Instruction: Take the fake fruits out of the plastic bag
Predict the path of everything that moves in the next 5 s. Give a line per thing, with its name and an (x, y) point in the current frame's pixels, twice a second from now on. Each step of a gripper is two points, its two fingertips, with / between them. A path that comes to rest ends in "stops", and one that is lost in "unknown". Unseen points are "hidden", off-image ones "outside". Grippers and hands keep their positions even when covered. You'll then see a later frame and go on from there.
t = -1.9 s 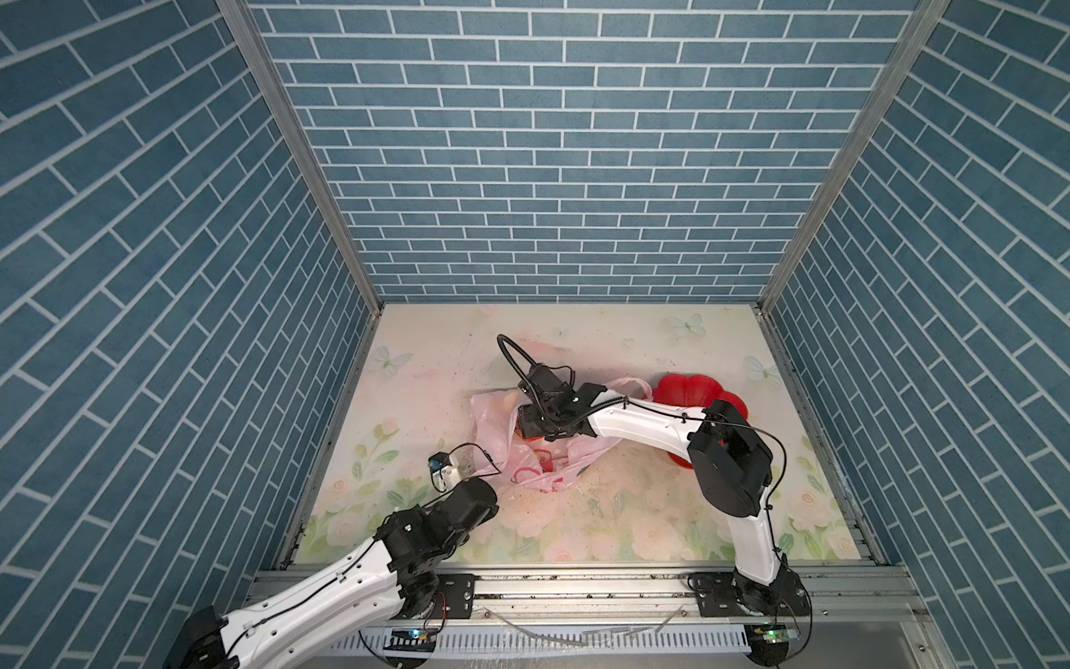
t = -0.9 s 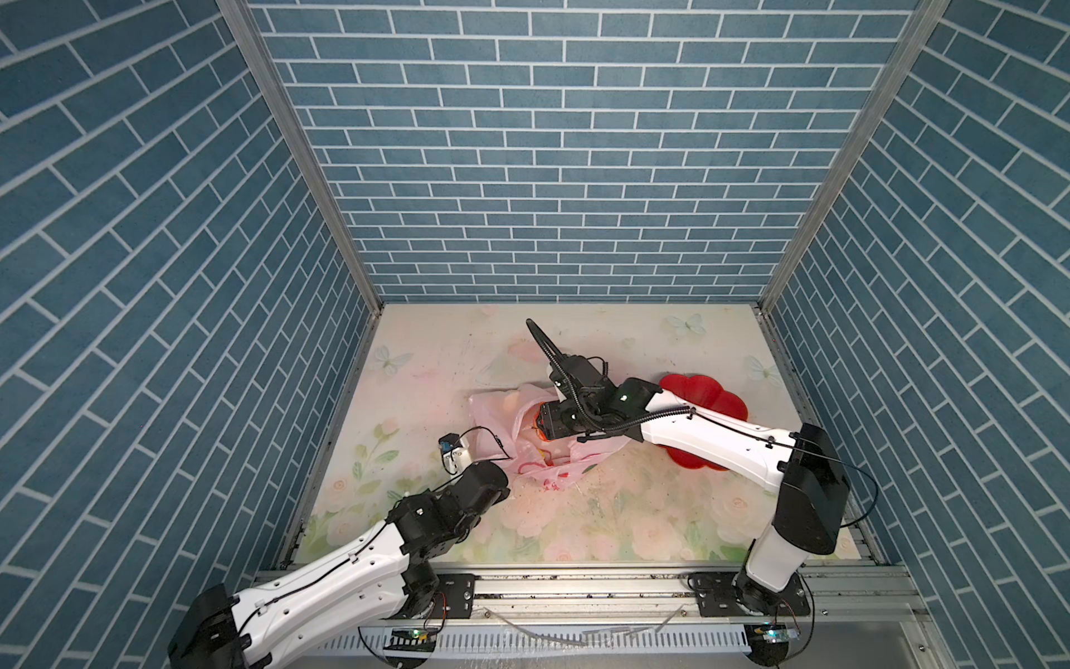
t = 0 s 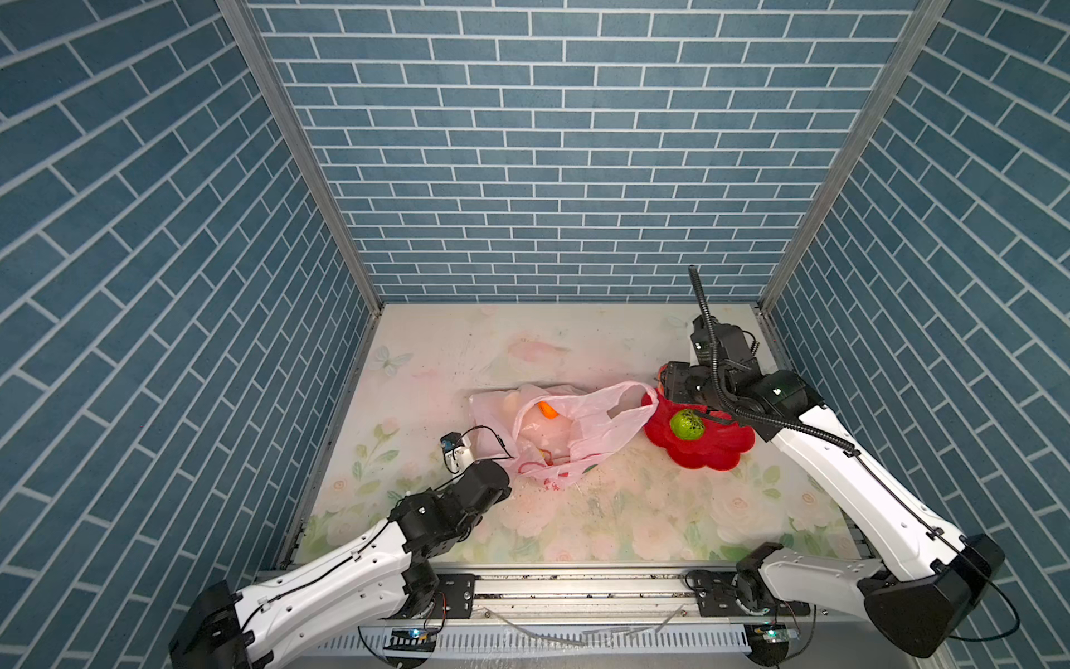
red fruit: (667, 381) (693, 398) (717, 413) (712, 415) (711, 418) (711, 419) (711, 420) (711, 422) (712, 423) hidden hidden
robot's right gripper: (664, 376)/(689, 378) (711, 398)/(735, 406) (712, 408)/(735, 416) (708, 411)/(730, 419) (705, 413)/(727, 421) (702, 414)/(726, 422) (697, 413)/(731, 424) (699, 413)/(737, 426) (688, 390)/(723, 396) (594, 402)/(621, 394) (534, 446)/(553, 435)

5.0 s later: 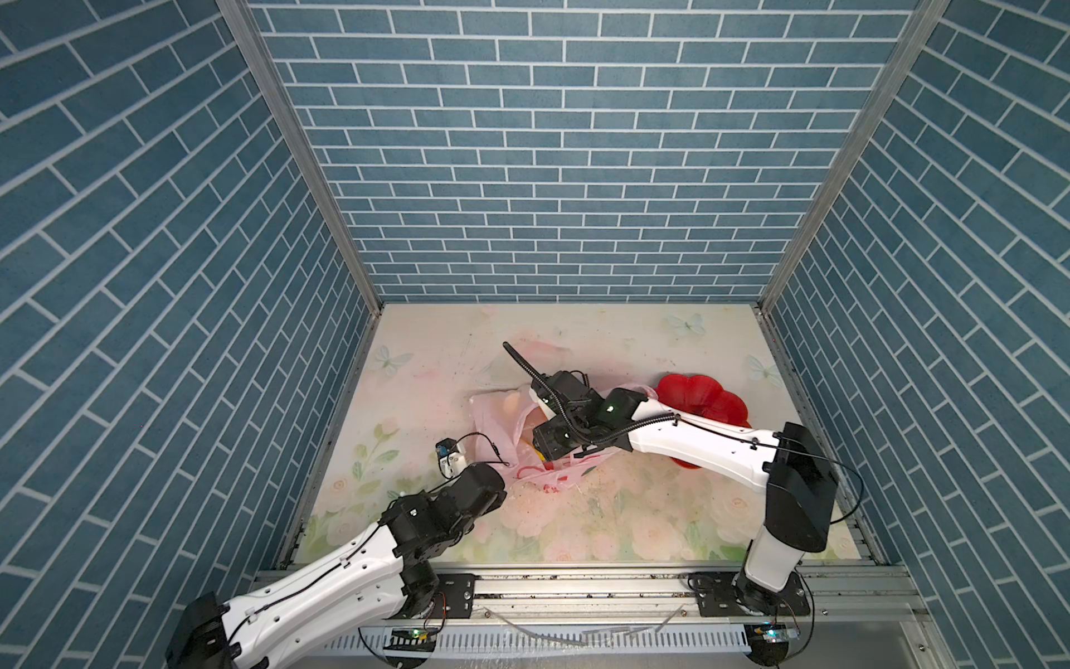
yellow banana: (540, 452) (538, 449) (537, 448) (537, 448) (537, 445) (537, 443) (538, 444) (539, 440) (540, 432) stops
robot's right gripper: (535, 444)/(554, 434) (529, 463)/(544, 455) (533, 479)/(547, 472) (531, 478)/(544, 472) (530, 471)/(544, 466) (536, 458)/(554, 451) (529, 434)/(552, 428) (532, 411)/(563, 406) stops

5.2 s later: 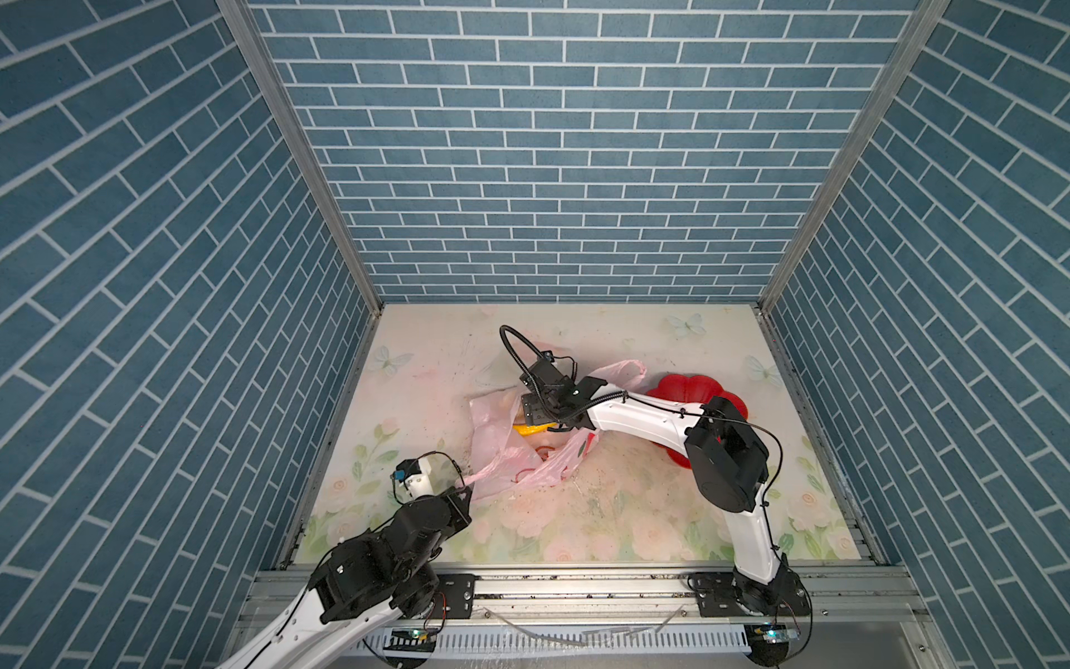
robot's left gripper: (470, 491)/(470, 491) (471, 502)/(471, 502) (471, 504)/(471, 504) (471, 504)/(471, 504) (471, 498)/(471, 498) (475, 479)/(475, 479) (477, 464)/(477, 464) (476, 464)/(476, 464) (482, 461)/(482, 461) (492, 456)/(492, 456) (497, 451)/(497, 451)
robot's right gripper: (529, 406)/(560, 400) (528, 401)/(559, 393) (529, 396)/(558, 389) (535, 392)/(555, 388) (534, 394)/(551, 390) (532, 395)/(550, 391) (527, 410)/(545, 405) (537, 404)/(555, 398) (587, 386)/(607, 382) (691, 377)/(713, 381) (704, 387)/(723, 394)

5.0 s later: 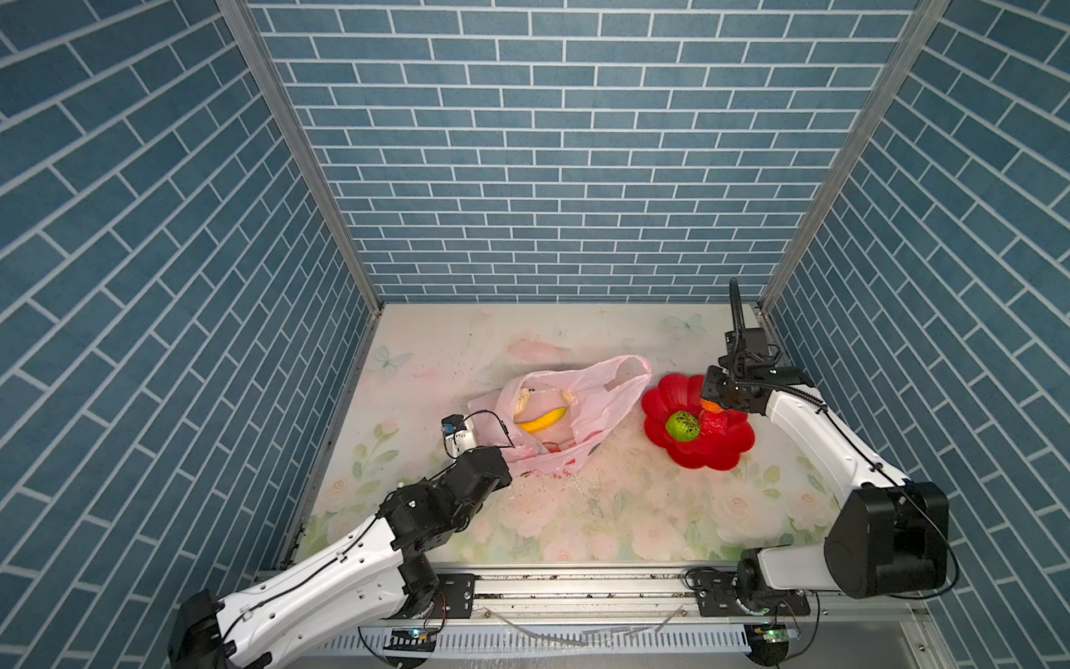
orange fruit: (712, 401) (697, 400) (692, 401) (691, 403) (690, 403) (691, 403) (692, 403) hidden (692, 401) stops
robot's left gripper: (497, 451)/(497, 451) (497, 452)/(497, 452) (498, 452)/(498, 452) (499, 452)/(499, 452) (498, 452)/(498, 452) (497, 451)/(497, 451) (492, 459)/(492, 459) (495, 462)/(495, 462) (502, 468)/(502, 468) (494, 470)/(494, 470) (483, 476)/(483, 476)
robot's right gripper: (704, 387)/(723, 394) (688, 388)/(705, 393) (683, 389)/(701, 394) (682, 392)/(698, 397) (679, 393)/(700, 399) (677, 393)/(703, 401) (664, 379)/(692, 383) (620, 392)/(645, 392) (549, 421)/(570, 419) (526, 416)/(543, 416) (512, 410)/(532, 411)

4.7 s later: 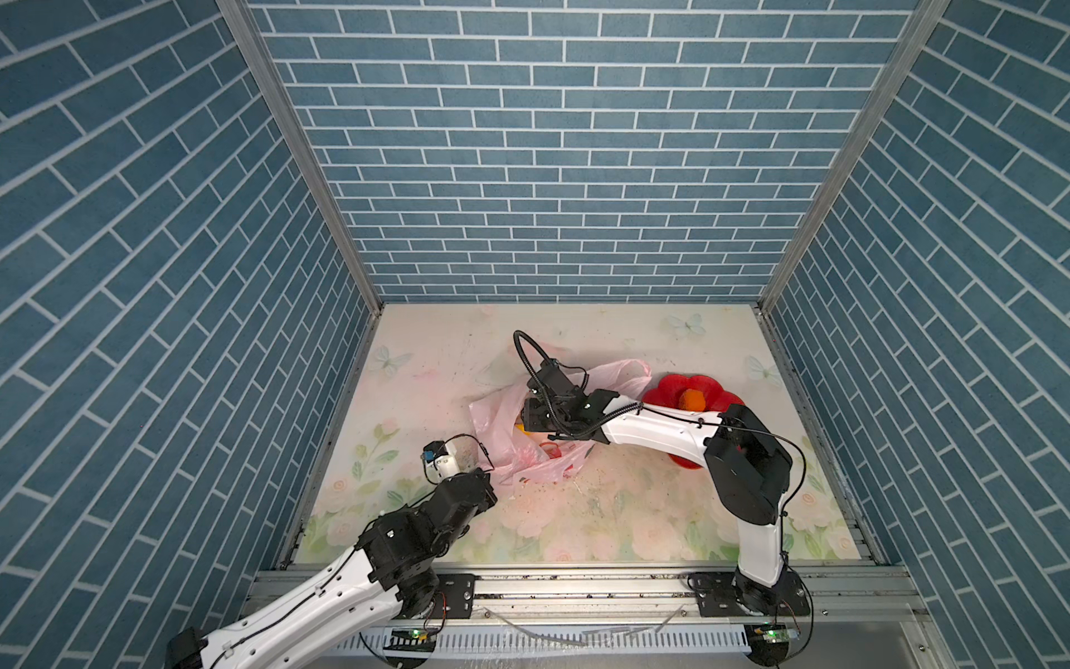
robot's right gripper: (521, 415)/(538, 415) (508, 411)/(530, 412) (503, 412)/(529, 414) (503, 407)/(529, 410) (501, 405)/(526, 408) (501, 406)/(526, 409) (506, 398)/(531, 403) (510, 397)/(536, 402) (511, 391)/(538, 397) (514, 385)/(538, 391) (518, 383)/(537, 388)

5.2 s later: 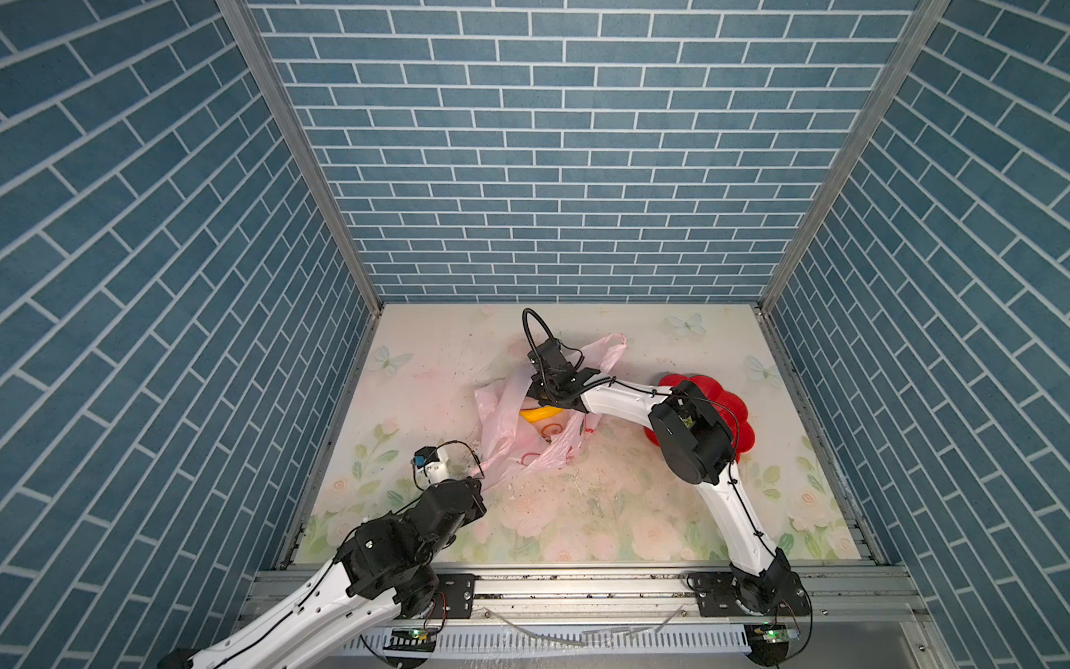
pink plastic bag: (538, 411) (539, 411) (540, 411) (553, 406) (562, 402) stops
pale beige fruit: hidden hidden (538, 398) (538, 398) (538, 401) (589, 409) (675, 416) (675, 416) (673, 416) (667, 415) (664, 415)
robot's left gripper: (479, 484)/(479, 484) (478, 484)/(478, 484) (479, 482)/(479, 482) (495, 455)/(495, 455) (504, 426)/(504, 426) (497, 423)/(497, 423) (495, 426)/(495, 426) (502, 432)/(502, 432) (498, 432)/(498, 432) stops
robot's right gripper: (515, 380)/(540, 387) (520, 372)/(544, 380) (524, 374)/(541, 381) (525, 381)/(542, 388) (528, 390)/(549, 394) (580, 398)/(603, 398) (668, 399)/(693, 405) (681, 401)/(706, 405) (664, 404)/(687, 407) (659, 403)/(681, 407) (655, 404)/(677, 408)

